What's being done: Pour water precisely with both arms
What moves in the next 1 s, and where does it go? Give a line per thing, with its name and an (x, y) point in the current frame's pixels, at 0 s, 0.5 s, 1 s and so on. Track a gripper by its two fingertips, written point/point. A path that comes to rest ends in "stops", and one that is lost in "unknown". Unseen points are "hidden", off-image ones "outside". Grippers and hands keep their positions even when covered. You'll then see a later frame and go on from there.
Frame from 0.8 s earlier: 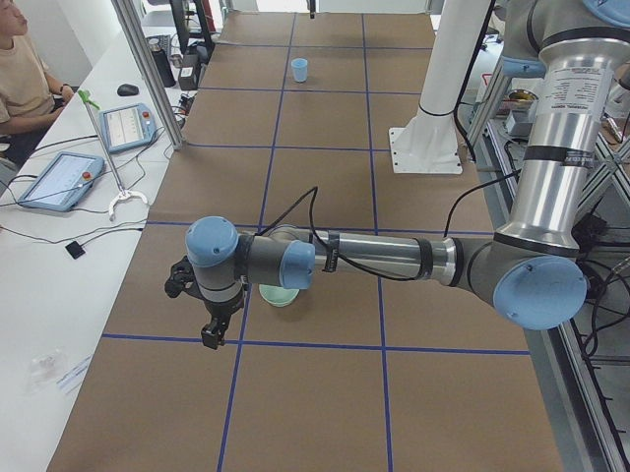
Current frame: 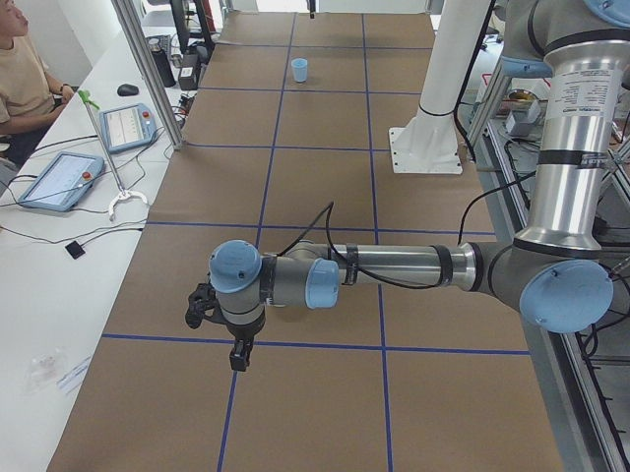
robot's left gripper: (245, 363)/(256, 326) (250, 368)/(259, 331) (256, 374)/(266, 336)

